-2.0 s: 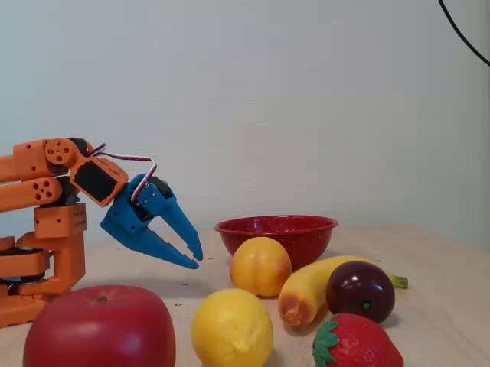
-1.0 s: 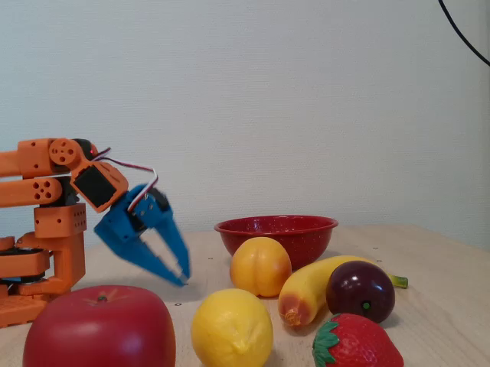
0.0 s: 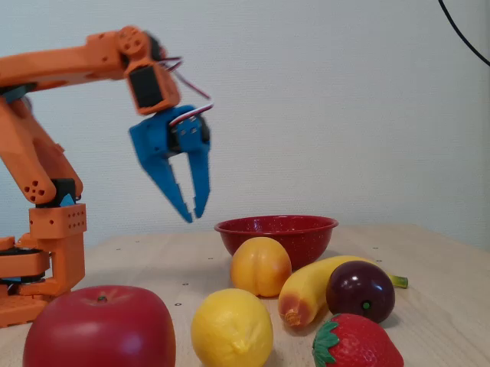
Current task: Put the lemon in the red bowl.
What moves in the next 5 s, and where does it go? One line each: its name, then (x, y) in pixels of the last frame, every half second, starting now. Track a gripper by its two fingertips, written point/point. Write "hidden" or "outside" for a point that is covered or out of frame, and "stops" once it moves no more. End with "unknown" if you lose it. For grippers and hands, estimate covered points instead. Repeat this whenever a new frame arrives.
blue gripper: (191, 222)/(198, 217) (218, 224)/(234, 221) (232, 230)/(279, 227) (207, 245)/(319, 216) (171, 271)/(322, 212) (165, 315)/(323, 260) (162, 349)/(323, 302) (168, 365)/(332, 318) (179, 365)/(337, 319) (180, 365)/(337, 320) (178, 365)/(331, 325)

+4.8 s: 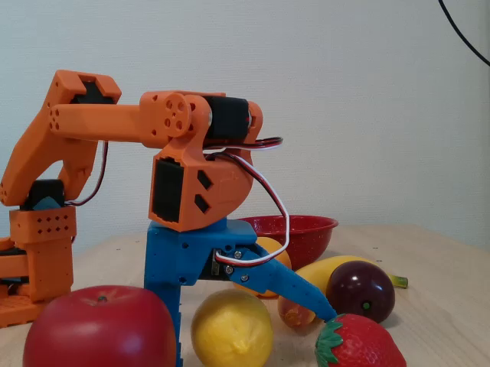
yellow lemon: (232, 330) (232, 330) (230, 331) (219, 329) (217, 279) (226, 221) (243, 196) (260, 171) (269, 183) (283, 219) (298, 235)
blue gripper: (179, 365)/(335, 320) (176, 365)/(325, 331) (176, 365)/(305, 349) (172, 361)/(277, 358) (175, 310)/(270, 304) (192, 251)/(277, 237) (219, 224)/(285, 204) (247, 197)/(292, 170) (264, 208)/(296, 176) (263, 228)/(294, 195) (259, 218)/(276, 201)

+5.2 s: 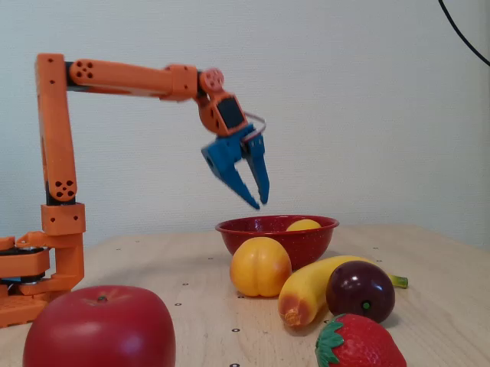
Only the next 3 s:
yellow lemon: (304, 236) (278, 236) stops
blue gripper: (258, 209)/(265, 203) (235, 189)/(241, 182) (202, 228)/(208, 221) (209, 250)/(213, 242) (203, 266)/(207, 258) (196, 269)/(200, 262) (195, 269)/(200, 262)

